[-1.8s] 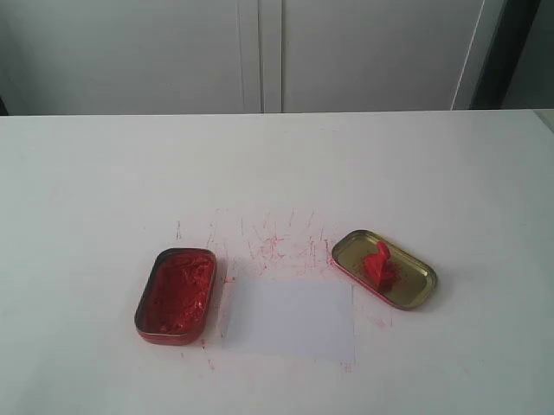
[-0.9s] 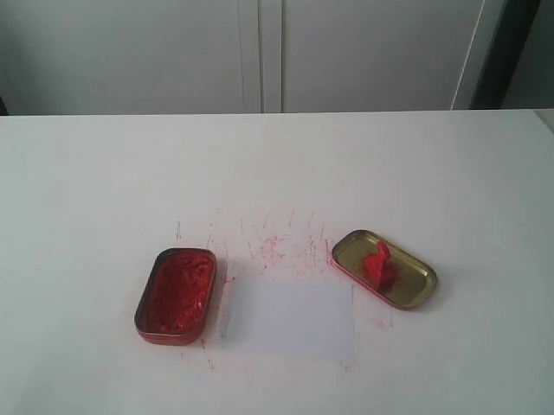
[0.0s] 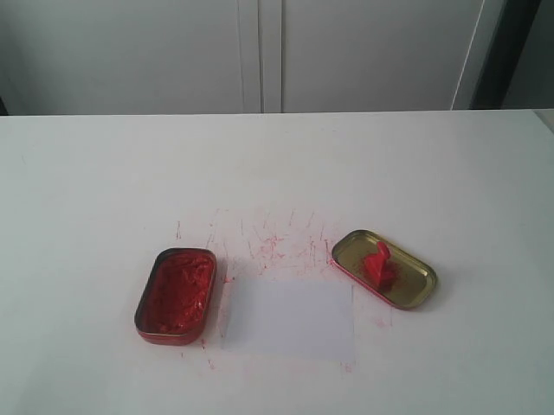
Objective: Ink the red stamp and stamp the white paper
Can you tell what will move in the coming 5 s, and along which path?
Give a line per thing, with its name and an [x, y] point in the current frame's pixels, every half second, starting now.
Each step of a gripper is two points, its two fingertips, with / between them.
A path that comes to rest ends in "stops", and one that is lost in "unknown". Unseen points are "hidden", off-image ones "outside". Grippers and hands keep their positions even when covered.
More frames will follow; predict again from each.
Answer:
red stamp: [380, 264] [380, 264] [380, 264] [380, 264] [380, 264] [380, 264] [380, 264] [380, 264] [380, 264] [379, 266] [379, 250]
robot's right gripper: outside outside outside outside [548, 182]/[548, 182] [478, 193]/[478, 193] [409, 224]/[409, 224] [377, 237]/[386, 235] [367, 254]/[387, 251] [365, 267]/[384, 264] [368, 266]/[378, 264]

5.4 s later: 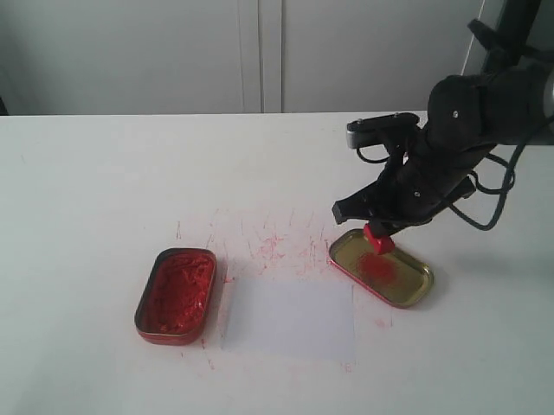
red stamp: [379, 233] [345, 221] [259, 221] [217, 246] [187, 278] [171, 301] [173, 307] [173, 307] [172, 305] [171, 303] [167, 298]
robot's right gripper: [371, 236]/[381, 234] [337, 220]/[347, 217] [251, 223]/[260, 217] [158, 262]/[168, 255] [161, 283]/[170, 275] [167, 298]/[175, 290] [169, 306]/[177, 298] [172, 312]/[180, 304] [168, 304]/[176, 296] [166, 299]/[174, 292] [162, 292]/[170, 285]

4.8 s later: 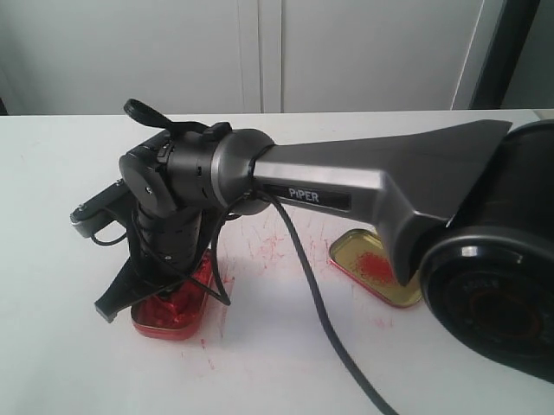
red stamp: [170, 301] [163, 294] [169, 280] [164, 287] [164, 291] [164, 276] [199, 268] [255, 287] [275, 303] [282, 304] [280, 309]
robot's right gripper: [164, 295]/[172, 288] [154, 292]/[163, 285] [158, 282]/[168, 277] [153, 284]/[163, 280] [159, 296]/[169, 292] [151, 274]/[161, 271] [188, 263]/[198, 258] [250, 284]/[259, 278] [266, 300]/[274, 294] [270, 293]/[279, 288] [273, 318]/[282, 313]

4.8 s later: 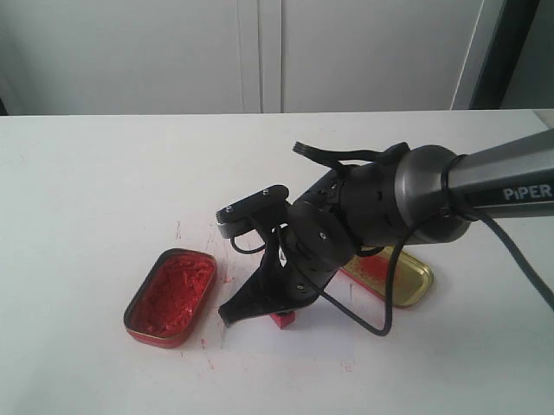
red stamp: [282, 310] [277, 306] [275, 304] [275, 304] [275, 304] [274, 297] [275, 268] [276, 235] [257, 216] [235, 219] [240, 219]
robot's right gripper: [273, 311]/[282, 306] [271, 316]/[279, 311] [269, 314]/[277, 309] [267, 310]/[276, 305] [266, 306]/[274, 302] [266, 298]/[275, 294] [274, 264]/[284, 263] [288, 232]/[297, 234] [228, 205]/[234, 210] [226, 213]/[232, 218] [232, 212]/[237, 218]

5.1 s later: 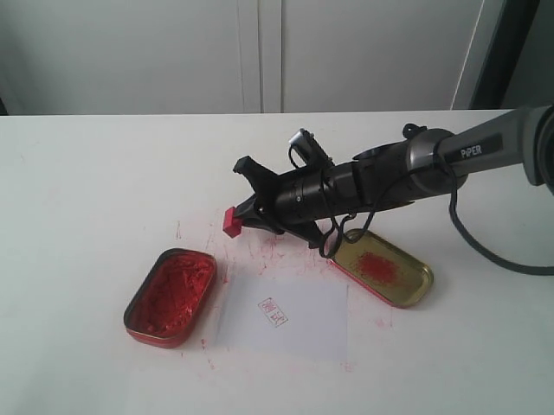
red stamp: [241, 220] [246, 231] [252, 229] stops
robot's right gripper: [232, 214]/[238, 220] [231, 217]/[245, 231] [251, 208]/[268, 223] [263, 197]/[281, 210] [272, 177]/[272, 177] [263, 161]/[263, 161] [271, 183]/[271, 183] [280, 215]/[280, 215] [309, 235]/[309, 235] [312, 247]/[312, 247] [352, 240]/[352, 240]

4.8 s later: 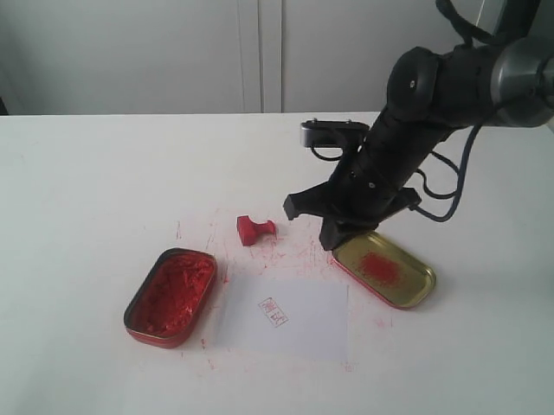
robot's right gripper: [322, 247]/[322, 247] [401, 213]/[401, 213] [469, 199]/[469, 199] [509, 201]/[509, 201] [549, 209]/[549, 209] outside outside outside outside outside outside

